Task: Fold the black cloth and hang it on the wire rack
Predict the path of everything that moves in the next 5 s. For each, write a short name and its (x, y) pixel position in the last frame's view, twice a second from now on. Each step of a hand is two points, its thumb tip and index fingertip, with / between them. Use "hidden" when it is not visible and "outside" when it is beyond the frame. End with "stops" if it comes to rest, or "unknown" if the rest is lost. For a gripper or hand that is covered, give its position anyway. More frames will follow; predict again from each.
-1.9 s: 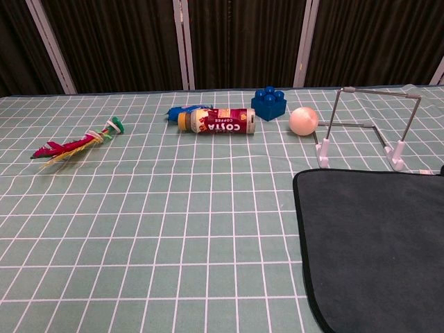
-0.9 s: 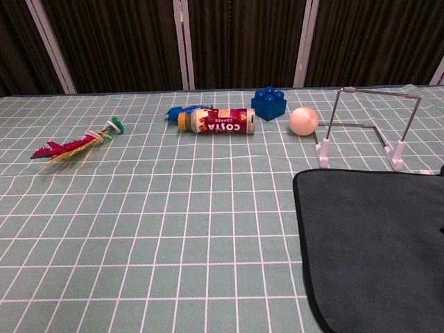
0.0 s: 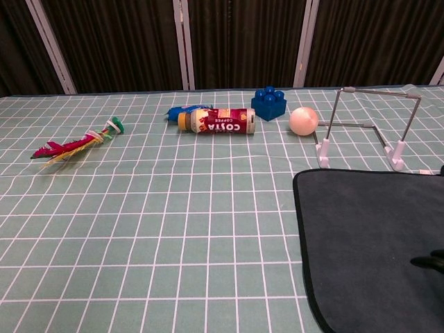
black and blue cloth: (390, 248) (390, 248) (390, 248) (390, 248) (387, 246) (385, 224) (384, 210) (383, 204) stops
five-fingered robot hand: (443, 309)/(441, 289) (443, 307)/(443, 290) (443, 304)/(443, 290) (443, 300)/(443, 289) (443, 276)/(441, 268) (423, 218)/(419, 209) (410, 185)/(406, 178) (410, 176)/(408, 170) (409, 174)/(407, 168) (409, 182)/(403, 158) (410, 196)/(394, 149)

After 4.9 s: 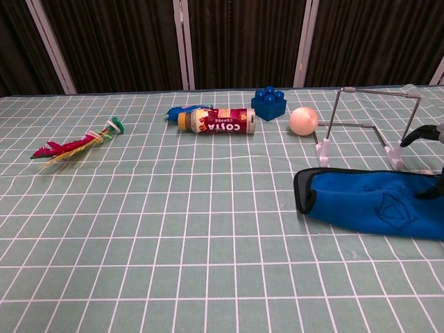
black and blue cloth: (382, 203) (382, 203) (382, 203) (382, 203) (382, 203) (382, 203) (382, 203) (377, 200) (373, 198) stops
five-fingered robot hand: (416, 196)/(401, 146) (384, 193)/(365, 165) (361, 189)/(339, 172) (346, 185)/(323, 172) (341, 181)/(322, 170) (337, 182)/(323, 173) (336, 181)/(327, 173) (330, 177)/(323, 169) (326, 174)/(320, 165) (328, 177)/(322, 169) (328, 179)/(321, 170)

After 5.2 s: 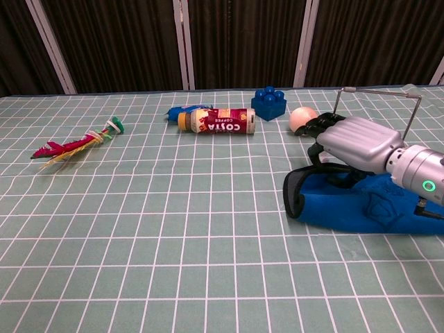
five-fingered robot hand: (327, 179)/(321, 169) (323, 174)/(317, 169) (313, 168)/(307, 163) (316, 178)/(286, 143) (319, 194)/(278, 165) (321, 206)/(280, 189) (314, 213)/(279, 198) (312, 211)/(287, 202) (311, 209)/(291, 203) (315, 209)/(296, 202) (318, 208)/(303, 201)

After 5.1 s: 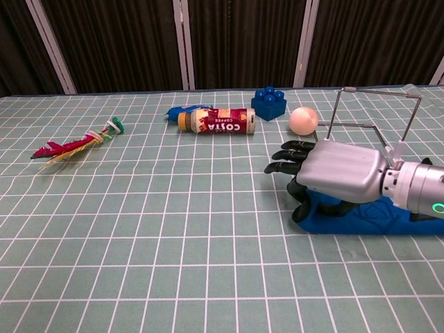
black and blue cloth: (374, 201) (369, 197) (354, 144) (391, 69) (387, 92) (378, 94) (380, 91) (383, 86) (381, 89) (377, 96) (374, 120)
five-fingered robot hand: (318, 207)/(304, 201) (309, 185)/(298, 175) (359, 73)/(354, 43) outside (414, 29)/(408, 3) (398, 35)/(396, 5) (402, 32)/(400, 4) (407, 27)/(405, 1) (390, 31)/(388, 7) (374, 43)/(372, 21) (370, 59)/(368, 3)

